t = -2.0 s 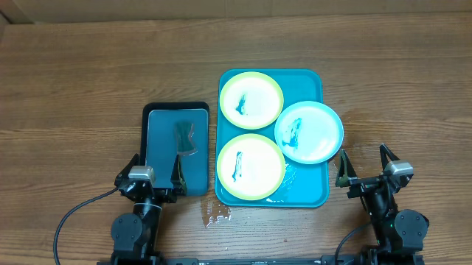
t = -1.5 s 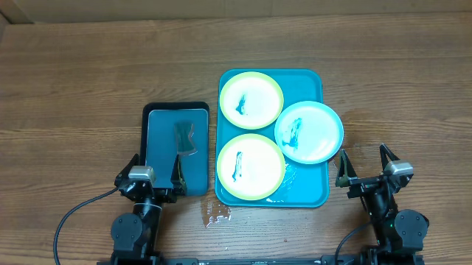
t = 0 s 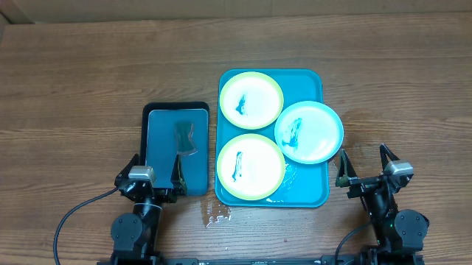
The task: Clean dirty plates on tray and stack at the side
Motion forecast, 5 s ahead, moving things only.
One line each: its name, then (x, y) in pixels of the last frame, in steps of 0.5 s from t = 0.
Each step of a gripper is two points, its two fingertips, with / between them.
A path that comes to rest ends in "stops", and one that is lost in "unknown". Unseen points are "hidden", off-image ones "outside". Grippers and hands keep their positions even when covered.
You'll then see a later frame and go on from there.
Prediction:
dark green sponge: (185, 138) (185, 138) (185, 138) (185, 138) (185, 138) (185, 139) (185, 140) (186, 142) (186, 143) (204, 118) (244, 146)
robot's left gripper: (139, 155)/(177, 156) (139, 155)/(177, 156) (133, 155)/(174, 156) (146, 146)/(187, 156) (146, 125)/(188, 131) (156, 134)/(193, 129) (188, 140)/(190, 140) (183, 140)/(196, 138) (186, 138)/(186, 138) (206, 110)/(206, 110) (252, 144)/(252, 144)
robot's right gripper: (342, 150)/(379, 146) (342, 150)/(379, 146) (342, 150)/(379, 146) (332, 156)/(365, 145) (344, 124)/(378, 125) (295, 152)/(320, 157) (290, 163)/(305, 165) (284, 171)/(298, 173) (279, 166)/(289, 167) (285, 162)/(286, 162) (288, 162)/(288, 162)

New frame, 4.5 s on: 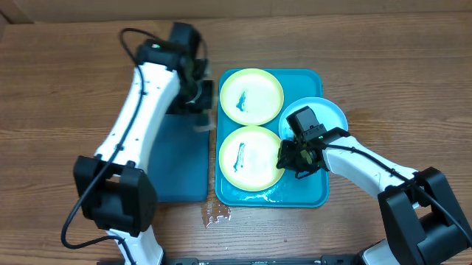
yellow plate: (252, 158) (254, 158) (254, 158) (258, 157) (257, 154) (256, 152) (257, 151) (257, 151) (256, 147) (252, 137) (218, 132)
light blue plate: (313, 128) (315, 127) (315, 127) (319, 124) stops
dark green sponge: (204, 118) (244, 146) (232, 153) (253, 162) (241, 155) (231, 149) (222, 143) (213, 137) (203, 139) (192, 152) (185, 160)
robot's left gripper: (206, 110)/(206, 110) (252, 144)/(252, 144) (234, 147)/(234, 147) (260, 158)/(260, 158) (233, 152)/(233, 152) (258, 140)/(258, 140) (255, 160)/(255, 160) (225, 140)/(225, 140) (173, 122)/(174, 122) (165, 154)/(184, 149) (107, 109)/(148, 92)
robot's right gripper: (285, 162)/(286, 162) (288, 162)/(288, 162) (288, 162)/(288, 162) (292, 161)/(292, 161) (290, 160)/(290, 160) (291, 159)/(291, 159) (292, 159)/(292, 159) (291, 159)/(291, 159) (291, 159)/(292, 159) (299, 163)/(299, 163) (244, 114)/(244, 114)

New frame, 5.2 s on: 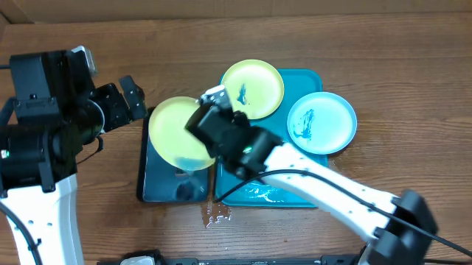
yellow plate: (185, 133) (183, 130) (184, 129) (184, 128) (184, 127) (186, 131) (283, 73) (387, 119) (385, 140) (368, 145) (368, 145)
robot's left gripper: (99, 112)/(142, 93) (102, 115)/(144, 97) (87, 141)/(132, 119) (63, 154)/(110, 126) (71, 145)/(116, 120) (78, 133)/(121, 110) (66, 119)/(113, 92) (74, 117)/(120, 90) (74, 117)/(120, 90) (77, 116)/(122, 90) (79, 120)/(124, 93)
robot's right gripper: (224, 123)/(224, 123) (219, 128)/(219, 128) (222, 125)/(222, 125) (221, 125)/(221, 125) (221, 125)/(221, 125) (221, 128)/(221, 128) (307, 79)/(307, 79) (438, 148)/(438, 148) (377, 164)/(388, 174) (355, 114)/(370, 125) (351, 130)/(351, 130)

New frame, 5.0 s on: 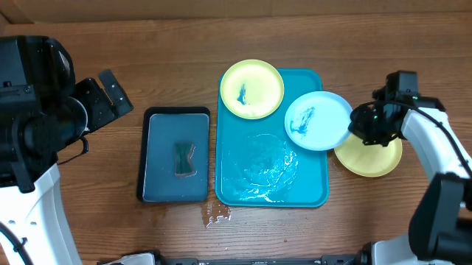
light blue plate: (319, 121) (313, 119) (313, 119) (304, 139) (278, 152) (272, 153) (273, 153) (274, 152) (273, 153) (270, 154) (269, 154)
dark green sponge: (185, 160) (185, 160) (185, 160) (185, 160) (185, 160) (185, 160) (184, 162) (179, 144) (201, 124) (238, 132) (257, 150)
robot's left gripper: (79, 120)/(124, 93) (79, 120)/(124, 93) (79, 120)/(124, 93) (82, 118)/(128, 95) (117, 134)/(159, 120) (163, 153)/(185, 148) (181, 166)/(187, 164) (178, 149)/(179, 149) (182, 128)/(182, 128) (265, 134)/(265, 134) (249, 150)/(249, 150)
robot's right gripper: (350, 132)/(350, 132) (323, 131)/(338, 136) (338, 121)/(351, 126) (344, 148)/(344, 148) (302, 164)/(302, 164) (306, 160)/(306, 160) (307, 161)/(307, 161) (307, 161)/(308, 161) (307, 159)/(307, 159) (304, 158)/(304, 158) (303, 159)/(303, 159)

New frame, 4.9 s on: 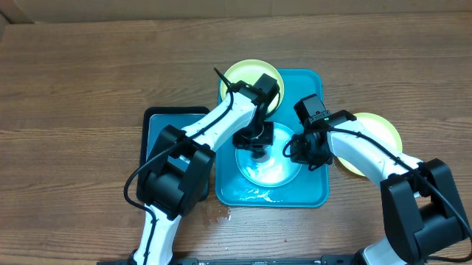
light blue plate: (268, 155) (270, 154) (271, 155) (265, 155) (269, 155) (270, 156) (266, 155) (272, 152) (273, 156) (263, 158) (259, 158)
dark green sponge: (259, 150) (254, 151) (264, 159) (240, 149) (265, 144) (264, 154) (245, 151) (255, 142) (265, 145) (240, 149) (235, 149)
robot's left gripper: (256, 150)/(256, 150) (256, 145)/(256, 145) (270, 176)/(270, 176) (235, 152)/(235, 152) (263, 139)/(263, 139) (269, 155)/(269, 155) (234, 150)/(234, 150) (256, 139)/(256, 139) (272, 145)/(273, 145) (236, 148)/(236, 148) (229, 148)/(229, 148)
robot's right gripper: (303, 159)/(303, 159) (304, 159)/(304, 159) (305, 161)/(305, 161) (299, 162)/(299, 162) (303, 162)/(303, 162) (304, 163)/(304, 163) (299, 163)/(299, 163) (305, 163)/(305, 163) (307, 163)/(308, 163) (298, 163)/(299, 163) (294, 164)/(295, 164)

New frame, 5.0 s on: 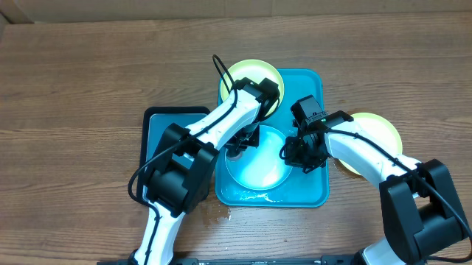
light blue plate: (259, 158) (269, 160) (268, 157) (263, 149) (204, 115) (179, 114) (177, 124) (176, 132) (181, 127) (256, 109) (367, 146)
dark green sponge: (235, 149) (209, 125) (184, 147) (189, 151) (188, 152) (188, 152) hidden hidden hidden (189, 152) (189, 152)
robot's left gripper: (229, 148)/(229, 148) (200, 124)/(200, 124) (180, 148)/(184, 147) (147, 130)/(184, 116) (97, 129)/(140, 108) (100, 131)/(143, 111) (94, 120)/(137, 100) (92, 118)/(136, 98) (92, 118)/(136, 98) (98, 131)/(143, 113) (142, 116)/(181, 110)
robot's right gripper: (294, 164)/(295, 164) (303, 165)/(303, 165) (302, 160)/(303, 160) (305, 148)/(305, 148) (233, 109)/(233, 109) (225, 108)/(225, 108) (217, 119)/(217, 119) (208, 132)/(208, 132) (219, 127)/(219, 127) (346, 102)/(346, 102) (393, 161)/(400, 169)

